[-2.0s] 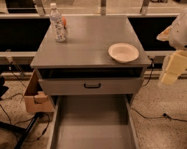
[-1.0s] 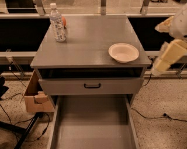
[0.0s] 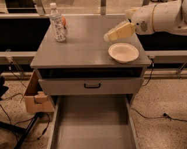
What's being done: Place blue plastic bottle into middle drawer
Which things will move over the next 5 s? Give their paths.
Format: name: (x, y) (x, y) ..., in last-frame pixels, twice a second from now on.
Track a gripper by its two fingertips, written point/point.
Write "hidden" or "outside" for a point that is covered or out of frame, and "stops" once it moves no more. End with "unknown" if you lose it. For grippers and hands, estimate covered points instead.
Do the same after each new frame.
clear plastic water bottle: (58, 24) (58, 24) (58, 24) (58, 24) (58, 24) (58, 24) (58, 24) (57, 24) (56, 24) (60, 18) (65, 15)
robot gripper with yellow fingers: (105, 38)/(125, 12) (103, 36)/(124, 10) (91, 30)/(112, 7) (74, 27)/(96, 8) (60, 28)/(83, 10) (50, 28)/(73, 13) (47, 26)/(70, 13) (46, 21)/(62, 12) (46, 19)/(57, 12) (50, 14)/(60, 7) (55, 10)/(65, 4)

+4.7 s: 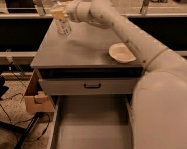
clear plastic water bottle: (60, 16) (67, 14) (79, 32) (93, 60) (106, 87) (99, 104) (96, 106) (92, 109) (87, 115) (83, 121) (80, 123)
robot gripper with yellow fingers: (51, 11)/(61, 4) (57, 9)/(67, 4) (70, 28)/(80, 21) (85, 57)/(95, 48) (101, 86)/(110, 74) (96, 103)/(106, 93) (93, 105)/(103, 96) (88, 109)/(97, 98) (83, 116)/(90, 105) (79, 122)/(85, 110) (75, 125)/(82, 113)

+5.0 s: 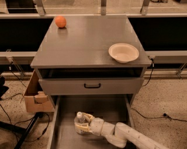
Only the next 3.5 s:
robot gripper with yellow fingers: (75, 125)/(82, 113) (75, 125)/(81, 113) (74, 126)/(81, 114) (73, 130)/(82, 112) (76, 137)/(85, 109) (82, 142)/(88, 109) (88, 146)/(93, 111) (92, 148)/(97, 112)

